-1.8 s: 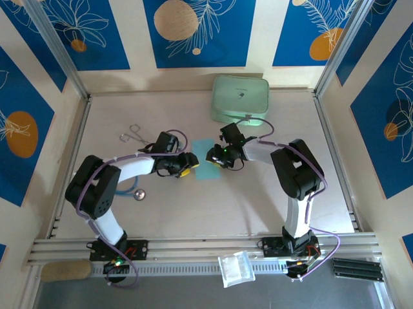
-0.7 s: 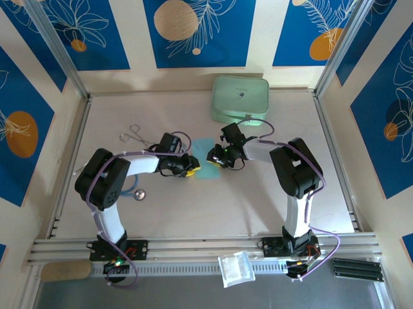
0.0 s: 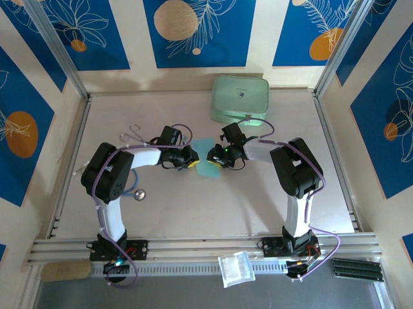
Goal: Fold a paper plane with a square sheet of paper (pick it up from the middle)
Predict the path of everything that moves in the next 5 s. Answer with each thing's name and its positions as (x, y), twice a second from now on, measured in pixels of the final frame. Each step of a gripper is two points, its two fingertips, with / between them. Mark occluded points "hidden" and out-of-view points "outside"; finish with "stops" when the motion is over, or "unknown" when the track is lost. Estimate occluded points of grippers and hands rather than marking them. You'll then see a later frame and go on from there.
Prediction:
teal sheet of paper: (206, 158) (206, 158) (206, 157) (205, 157) (204, 160) (202, 164) (200, 168) stops
robot's left gripper: (197, 162)/(199, 160) (198, 161)/(198, 161) (199, 159)/(199, 158) (199, 159)/(199, 158) (199, 159)/(199, 158) (188, 158)/(192, 154) (191, 154)/(194, 152) (194, 162)/(196, 161) stops
robot's right gripper: (210, 160)/(215, 163) (210, 153)/(223, 155) (203, 174)/(215, 164) (203, 174)/(212, 162) (205, 169)/(210, 163) (203, 171)/(203, 171) (198, 179)/(198, 179) (199, 181)/(199, 181) (203, 178)/(203, 178) (206, 176)/(206, 176) (207, 176)/(208, 176)

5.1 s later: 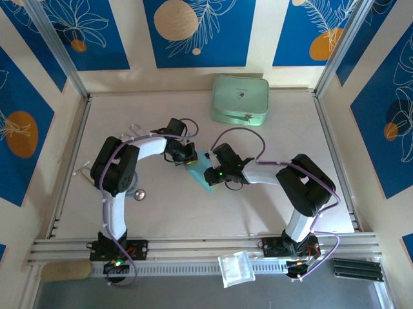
robot's left gripper: (197, 162)/(197, 162) (197, 162)/(197, 162) (197, 161)/(197, 161) (190, 156)/(193, 154) (195, 171)/(197, 168) (198, 170)/(199, 168) (198, 173)/(199, 172) stops

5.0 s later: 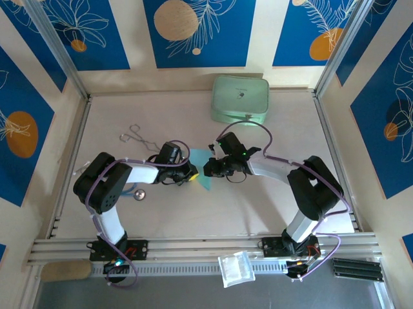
robot's right gripper: (205, 173)/(207, 173) (203, 184)/(203, 184) (204, 185)/(204, 185) (204, 186)/(204, 186) (204, 186)/(204, 186) (205, 186)/(205, 186) (205, 186)/(205, 186) (208, 191)/(209, 191) (207, 184)/(208, 184) stops

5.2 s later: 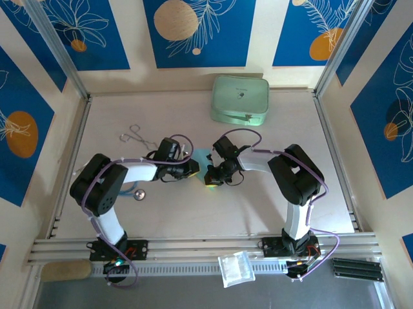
robot's left gripper: (199, 171)/(200, 170) (200, 174)/(201, 174) (200, 175)/(201, 174) (197, 171)/(199, 170) (187, 162)/(189, 161) (201, 166)/(201, 166) (201, 172)/(201, 171) (200, 172)/(200, 172) (199, 171)/(200, 171) (200, 171)/(201, 171) (185, 152)/(194, 146)
robot's right gripper: (207, 185)/(207, 185) (207, 184)/(207, 184) (208, 183)/(208, 183) (209, 184)/(210, 184) (210, 184)/(210, 184) (210, 181)/(210, 181) (210, 181)/(210, 181) (208, 178)/(208, 179) (211, 184)/(212, 184) (219, 183)/(219, 183) (211, 169)/(214, 169)

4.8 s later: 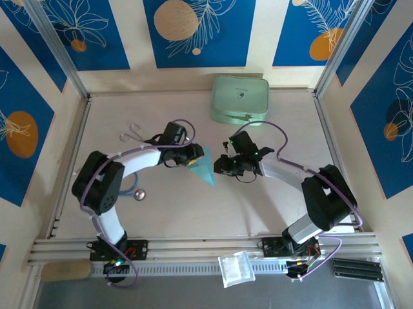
robot's left gripper: (196, 159)/(202, 155) (176, 160)/(185, 153) (182, 165)/(191, 156) (186, 169)/(192, 163) (189, 171)/(192, 168) (198, 169)/(199, 168) (199, 169)/(200, 169) (195, 168)/(199, 166) (189, 171)/(194, 167) (192, 170)/(196, 167) (195, 166)/(198, 163)
robot's right gripper: (215, 170)/(219, 171) (204, 170)/(207, 170) (207, 168)/(211, 169) (208, 168)/(211, 169) (209, 169)/(211, 169) (206, 160)/(208, 161) (205, 172)/(207, 173) stops

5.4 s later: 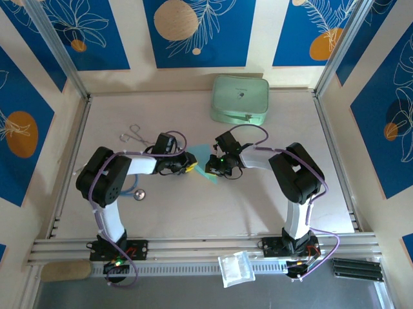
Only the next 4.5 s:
robot's left gripper: (194, 165)/(196, 163) (196, 163)/(197, 162) (196, 159)/(197, 158) (194, 160)/(196, 159) (192, 161)/(195, 158) (180, 163)/(184, 158) (193, 163)/(195, 161) (194, 167)/(197, 165) stops

